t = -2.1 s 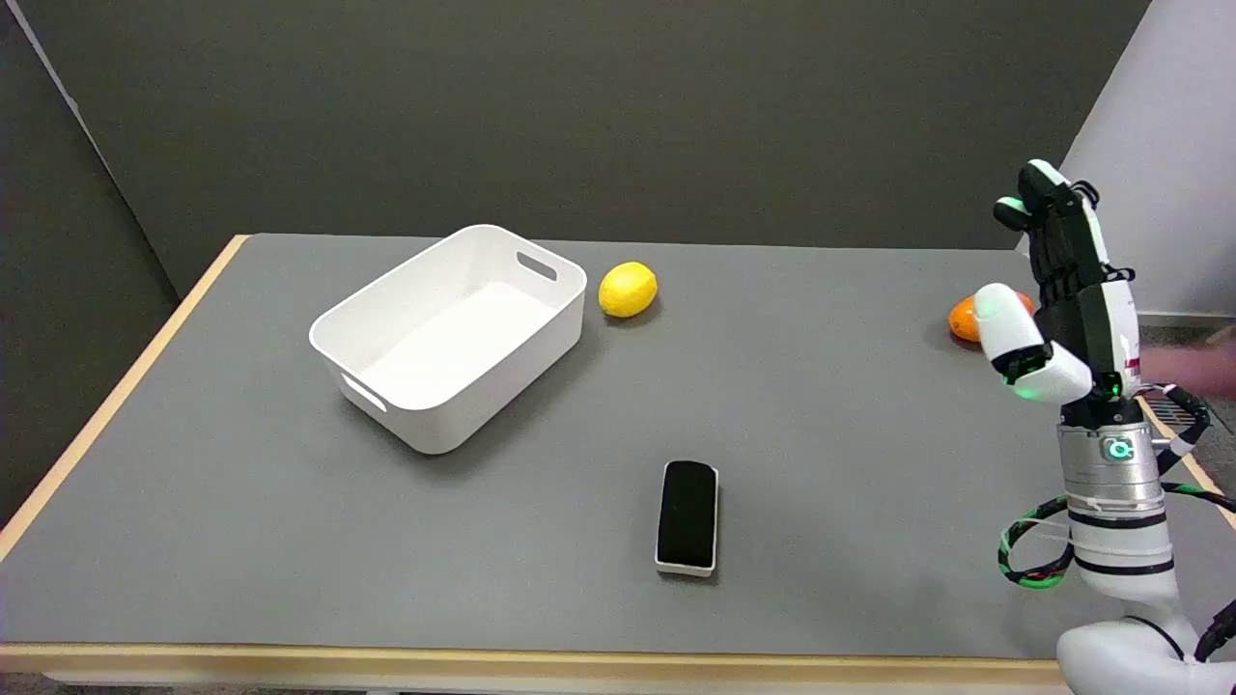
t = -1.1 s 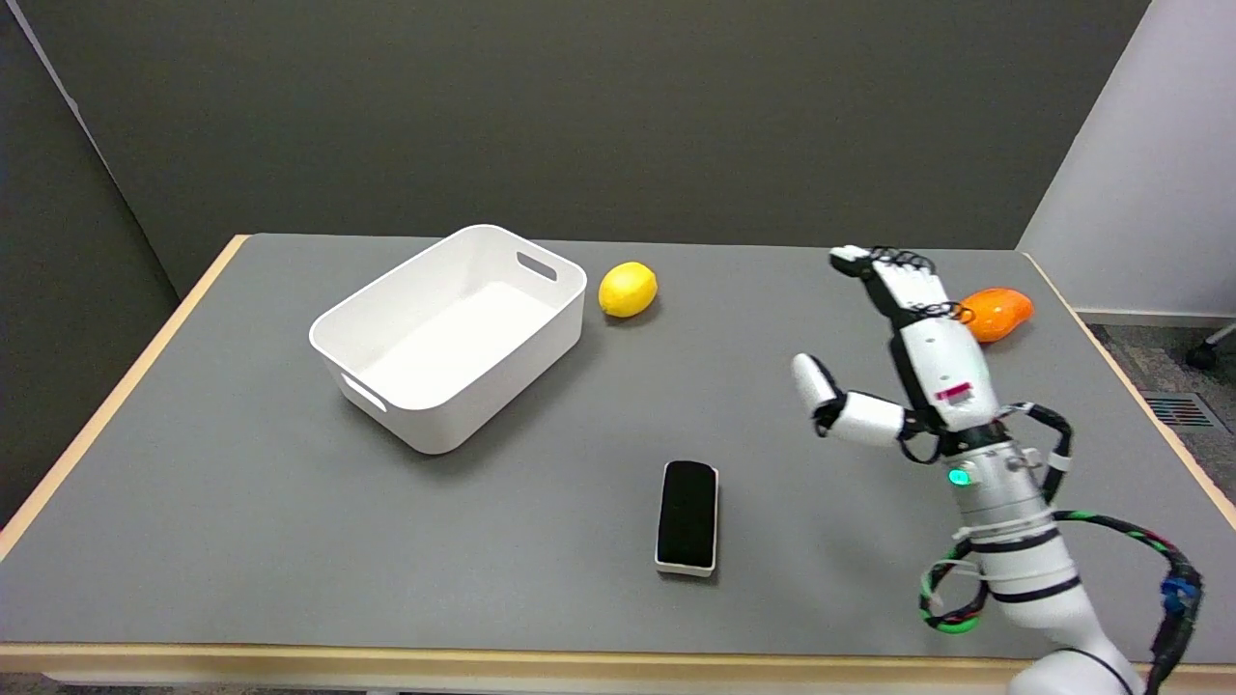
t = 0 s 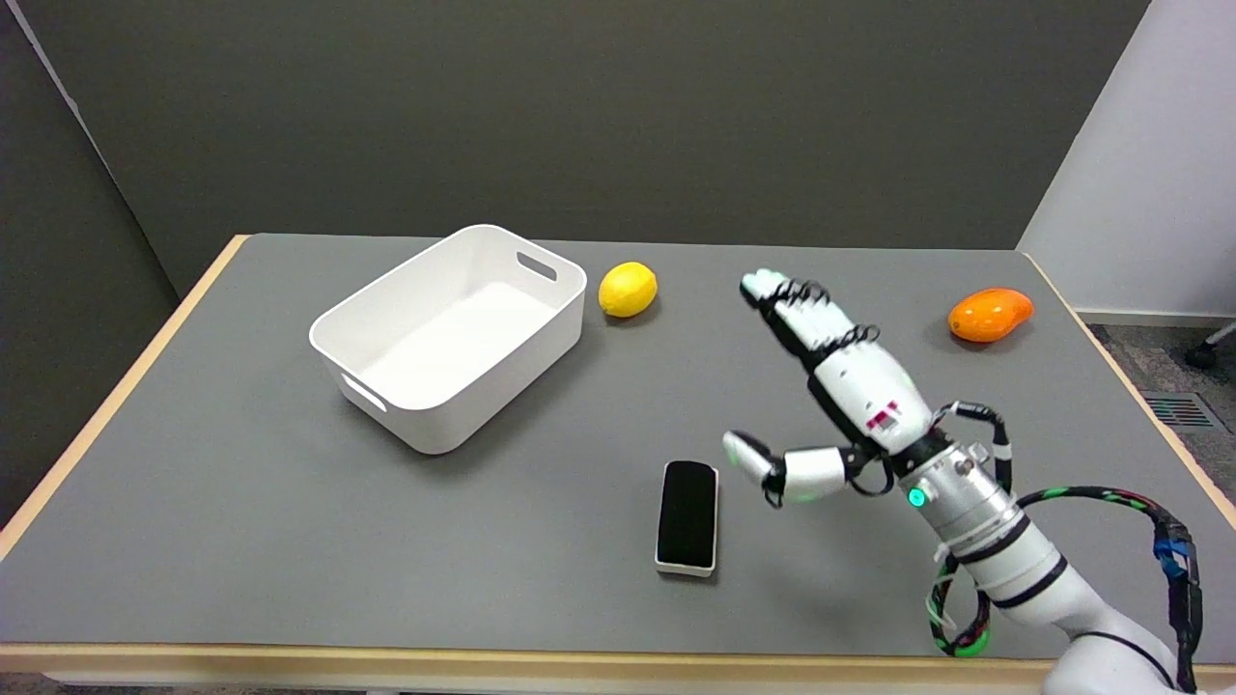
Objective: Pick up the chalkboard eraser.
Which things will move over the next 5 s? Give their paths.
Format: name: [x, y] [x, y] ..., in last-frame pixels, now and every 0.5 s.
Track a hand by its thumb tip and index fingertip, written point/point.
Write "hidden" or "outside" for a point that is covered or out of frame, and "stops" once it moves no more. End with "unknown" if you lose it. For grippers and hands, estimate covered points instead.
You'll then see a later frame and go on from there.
black and white chalkboard eraser: [688, 517] [688, 517] [688, 517] [688, 517] [688, 517] [688, 517] [690, 508] [693, 493] [693, 490] [694, 485] [695, 469]
white five-fingered robot hand: [728, 438]/[745, 284] [710, 520]/[706, 366] [697, 576]/[677, 423] [691, 582]/[668, 433] [687, 577]/[665, 431] [686, 577]/[666, 434] [689, 564]/[666, 432] [690, 542]/[663, 426] [684, 539]/[659, 414] [689, 536]/[661, 394] [722, 512]/[686, 378]

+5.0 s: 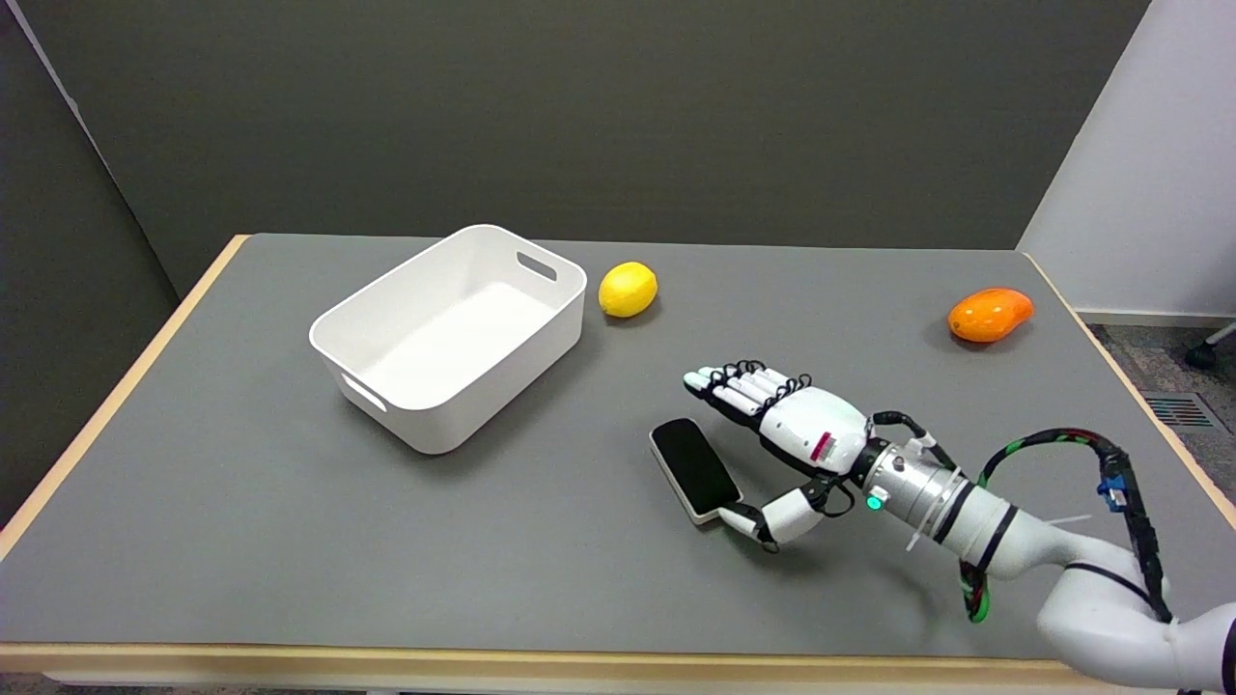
black and white chalkboard eraser: [695, 469] [695, 469] [695, 469] [695, 469] [695, 469] [695, 469] [695, 469] [695, 469] [691, 468] [682, 465] [674, 419]
white five-fingered robot hand: [722, 512]/[686, 378] [742, 500]/[699, 371] [705, 510]/[674, 371] [671, 505]/[664, 369] [670, 477]/[688, 346] [686, 438]/[726, 311] [668, 487]/[721, 370] [662, 505]/[710, 394] [663, 508]/[701, 407] [668, 498]/[695, 417] [676, 458]/[680, 373]

